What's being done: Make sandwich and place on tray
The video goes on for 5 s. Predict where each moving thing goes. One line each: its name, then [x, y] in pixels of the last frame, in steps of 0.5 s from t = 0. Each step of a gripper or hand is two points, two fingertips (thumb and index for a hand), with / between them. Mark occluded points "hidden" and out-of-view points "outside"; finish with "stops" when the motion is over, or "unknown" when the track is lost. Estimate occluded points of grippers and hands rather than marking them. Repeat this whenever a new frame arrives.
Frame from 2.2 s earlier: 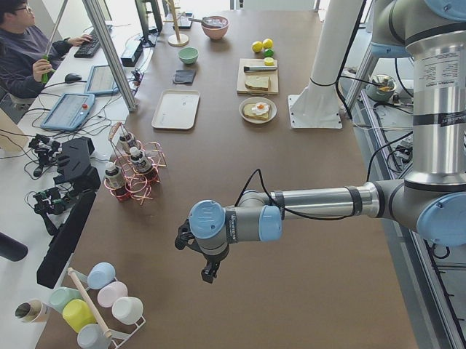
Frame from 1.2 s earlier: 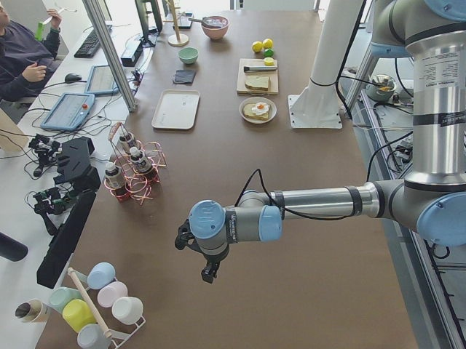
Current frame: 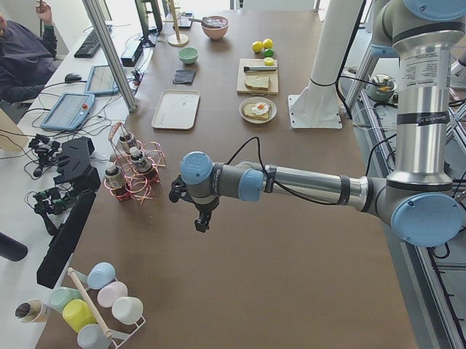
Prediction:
robot's left gripper: [207, 226]/[216, 204] [207, 189]/[217, 168] [198, 151]/[209, 133] [198, 138]/[209, 122] [211, 133]/[218, 118] [221, 120]/[226, 105] [224, 115]/[229, 100] stops
robot's right gripper: [243, 12]/[243, 6] [242, 12]/[241, 6] [240, 15]/[238, 11] [237, 18]/[235, 14] [233, 27]/[233, 23] [237, 45]/[238, 41] [250, 61]/[252, 57] [260, 73]/[262, 68] [262, 79]/[263, 75] [263, 82]/[264, 78] [265, 83]/[266, 79]

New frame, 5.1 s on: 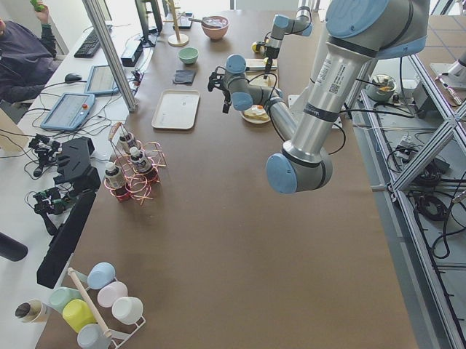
plain bread slice: [257, 82] [257, 81] [257, 79] [256, 80] [257, 91] [257, 101] [257, 106] stops
robot's right gripper: [265, 83]/[266, 80] [266, 82]/[266, 82] [266, 77]/[266, 77] [265, 77]/[265, 77] [265, 87]/[265, 87] [266, 95]/[266, 95] [266, 99]/[266, 99] [266, 101]/[266, 101] [265, 102]/[265, 101] [263, 101]/[263, 100] [252, 89]/[254, 85]

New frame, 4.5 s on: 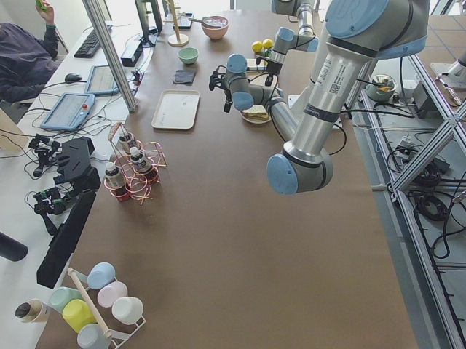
plain bread slice: [256, 108] [256, 108] [256, 108] [256, 108] [256, 108] [256, 108] [256, 108] [256, 108] [248, 103] [238, 98] [214, 96]
round white plate: [258, 110] [258, 110] [258, 110] [258, 110] [258, 110] [258, 110] [258, 110] [258, 110] [249, 105] [239, 99] [215, 97]
bread slice topped with fried egg: [257, 111] [257, 111] [257, 111] hidden [257, 111] [257, 111] [257, 111] [257, 111] [249, 106] [238, 100] [215, 98]
reacher stick with green handle: [42, 6] [44, 8] [50, 11] [59, 17] [63, 18] [55, 15] [45, 10] [41, 7] stops
human hand on the right: [41, 10]/[43, 3] [41, 10]/[43, 2] [45, 11]/[49, 3] [55, 12]/[59, 6] [58, 12]/[63, 6] [50, 11]/[55, 4] [41, 10]/[43, 2] stops
robot's left gripper: [227, 112]/[232, 97] [228, 112]/[233, 97] [233, 118]/[238, 103] [241, 126]/[244, 111] [251, 128]/[254, 114] [255, 128]/[257, 119] [257, 128]/[259, 122] [257, 127]/[258, 123] [255, 123]/[255, 123] [237, 114]/[237, 113] [213, 107]/[213, 107]
robot's right gripper: [263, 101]/[263, 100] [253, 90]/[254, 86] [233, 68]/[234, 61] [224, 41]/[224, 34] [225, 22]/[224, 14] [226, 20]/[224, 12] [226, 20]/[224, 12] [226, 20]/[224, 12] [226, 20]/[225, 12] [226, 20]/[225, 12] [229, 13]/[229, 7]

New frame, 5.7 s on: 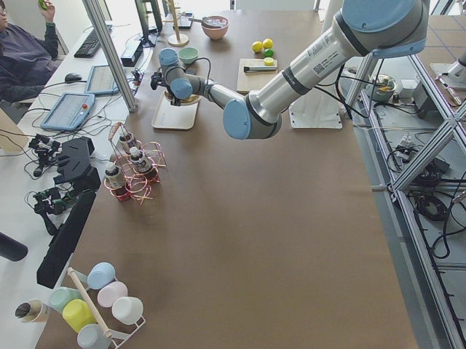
plain bread slice: [181, 92] [179, 94] [178, 95] [178, 98] [178, 102] [178, 102] [178, 102] hidden hidden [178, 102] [178, 102]
round white plate: [182, 94] [180, 95] [179, 96] [180, 99] [179, 104] [179, 104] [179, 104] hidden hidden [179, 104] [179, 104]
bread slice topped with fried egg: [181, 95] [179, 96] [179, 97] [179, 100] [178, 105] [178, 105] [178, 105] hidden hidden [178, 105] [178, 105]
reacher stick with green handle: [44, 7] [44, 7] [44, 5] [47, 6] [51, 12] [54, 25] [58, 37] [53, 32] [43, 27] [26, 33] [28, 33]
human hand on the left: outside outside outside outside outside outside outside outside [43, 59]/[49, 64] [42, 69]/[49, 74] [41, 63]/[49, 69]
human hand on the right: [42, 9]/[44, 2] [42, 9]/[44, 2] [42, 10]/[44, 3] [44, 11]/[46, 5] [48, 17]/[49, 11] [47, 31]/[49, 25] [46, 44]/[49, 38] [47, 51]/[51, 52] [47, 58]/[52, 64] [44, 66]/[51, 72] [44, 68]/[50, 74]
robot's left gripper: [179, 107]/[179, 107] [173, 110]/[173, 110] [175, 109]/[175, 108] [175, 110]/[175, 109] [172, 112]/[174, 107] [171, 115]/[177, 101] [175, 122]/[182, 106] [161, 142]/[174, 126] [140, 189]/[159, 170] [161, 243]/[179, 220] [173, 265]/[189, 240]
robot's right gripper: [234, 9]/[234, 3] [235, 9]/[235, 3] [236, 10]/[236, 3] [236, 10]/[236, 4] [236, 10]/[236, 4] [238, 11]/[238, 4] [240, 11]/[241, 5] stops

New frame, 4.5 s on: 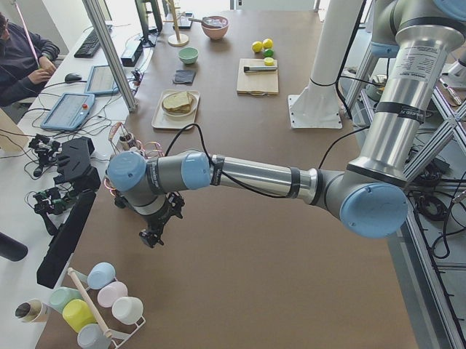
human hand on the left: [42, 69]/[49, 74] [41, 64]/[49, 69] [40, 58]/[48, 63] stops
robot's left gripper: [160, 241]/[178, 218] [173, 265]/[189, 240] [181, 272]/[193, 246] [185, 275]/[197, 248] [185, 275]/[197, 248] stops

